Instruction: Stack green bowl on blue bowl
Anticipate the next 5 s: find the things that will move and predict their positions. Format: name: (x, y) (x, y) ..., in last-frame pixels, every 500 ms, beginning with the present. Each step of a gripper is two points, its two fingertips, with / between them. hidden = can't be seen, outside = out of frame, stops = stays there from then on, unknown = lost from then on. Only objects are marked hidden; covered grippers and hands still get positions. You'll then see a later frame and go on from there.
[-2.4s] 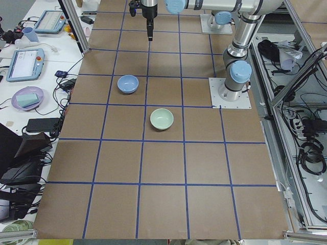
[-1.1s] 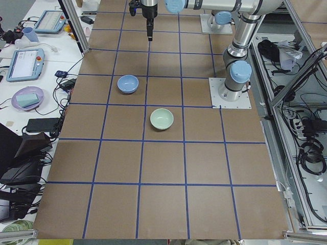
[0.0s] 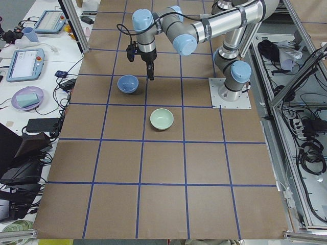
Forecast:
black robot gripper: (152, 80)/(151, 76) (155, 101)/(154, 96) (158, 122)/(158, 115) (160, 129)/(160, 121) (161, 133)/(161, 124) (163, 137)/(163, 127) (163, 136)/(163, 127) (163, 132)/(163, 128) (163, 131)/(163, 128) stops

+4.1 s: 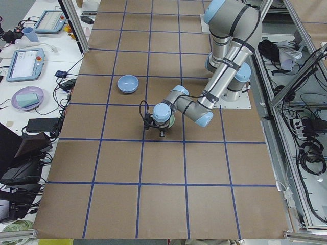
green bowl: (162, 118) (162, 118) (161, 116) (153, 107) (145, 97) (138, 88) (133, 80) (129, 79) (127, 79) (127, 81) (127, 83)
black robot gripper: (162, 131)/(162, 128) (162, 130)/(162, 127) (160, 129)/(160, 126) (151, 119)/(151, 116) (142, 109)/(142, 106) (136, 99)/(136, 96) (131, 92)/(131, 89) (128, 90)/(128, 87) (126, 90)/(126, 86) (126, 91)/(126, 86) (126, 93)/(126, 86)

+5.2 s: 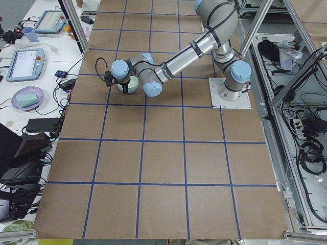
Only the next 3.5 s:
black robot gripper: (126, 93)/(126, 86) (129, 78)/(129, 73) (133, 62)/(132, 59) (144, 48)/(144, 45) (149, 42)/(149, 39) (152, 40)/(152, 37) stops

